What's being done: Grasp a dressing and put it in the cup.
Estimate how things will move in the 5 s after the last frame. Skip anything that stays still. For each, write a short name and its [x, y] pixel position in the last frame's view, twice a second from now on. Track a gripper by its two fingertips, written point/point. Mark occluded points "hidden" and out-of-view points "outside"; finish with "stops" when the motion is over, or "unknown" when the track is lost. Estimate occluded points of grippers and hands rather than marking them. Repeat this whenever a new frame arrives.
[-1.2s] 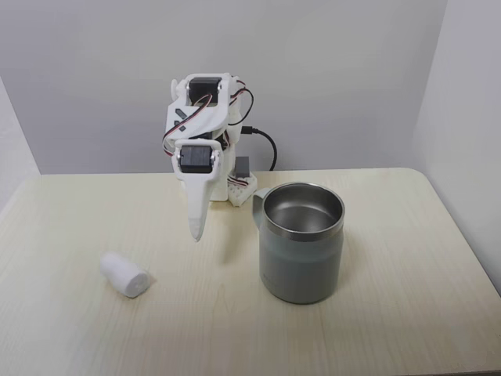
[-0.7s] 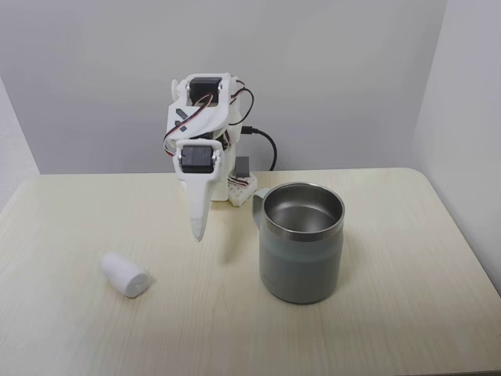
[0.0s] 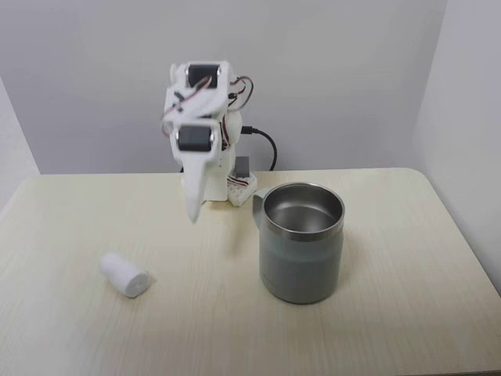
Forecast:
white gauze dressing roll: [124, 275] [124, 275] [124, 275] [124, 275] [127, 270] [123, 243] [130, 181] [204, 125] [291, 146] [315, 190] hidden
white robot gripper: [193, 223]/[196, 215] [160, 204]/[171, 196] [115, 232]/[143, 215] [98, 281]/[134, 246] [117, 291]/[141, 257] [117, 260]/[132, 238] [123, 199]/[137, 180] [200, 143]/[204, 130] [298, 160]/[286, 151] [331, 203]/[310, 194] [341, 204]/[310, 195]

